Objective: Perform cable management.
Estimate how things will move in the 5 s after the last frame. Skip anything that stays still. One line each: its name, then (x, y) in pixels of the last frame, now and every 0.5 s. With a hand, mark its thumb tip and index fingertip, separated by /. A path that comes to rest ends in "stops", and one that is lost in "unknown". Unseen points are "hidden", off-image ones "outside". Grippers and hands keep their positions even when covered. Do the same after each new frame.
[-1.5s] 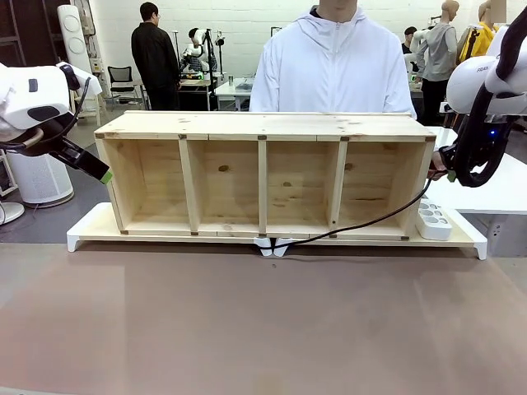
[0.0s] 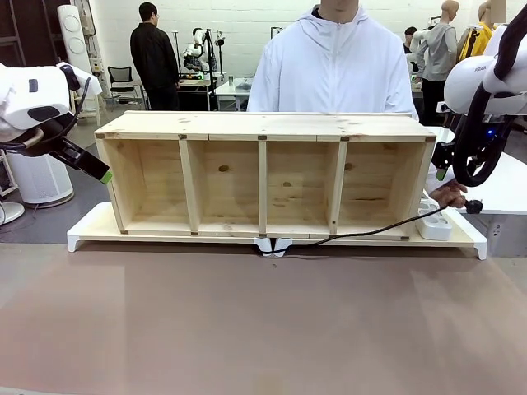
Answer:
black power cable with plug: (381, 230) (390, 259) (399, 288) (408, 317) (400, 309) (392, 300) (384, 292) (387, 295) stops
human hand: (442, 205)/(451, 204) (469, 202)/(476, 202) (495, 198)/(501, 201) (522, 195)/(525, 199) (493, 189)/(498, 194) (464, 183)/(470, 190) (435, 177)/(442, 185) (427, 203)/(438, 206) (427, 206)/(439, 208) (428, 205)/(437, 207) (425, 200)/(432, 203)

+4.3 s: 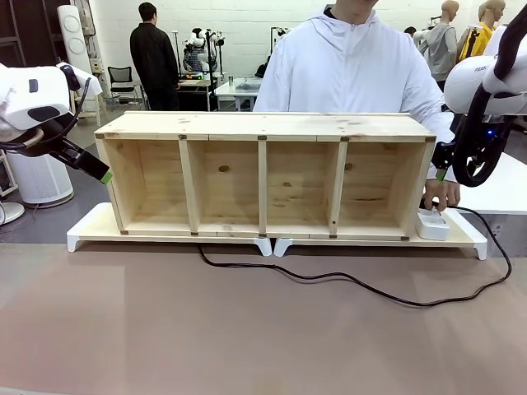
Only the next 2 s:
human hand: (428, 208)/(440, 210) (427, 200)/(434, 202) (423, 200)/(430, 203) outside outside

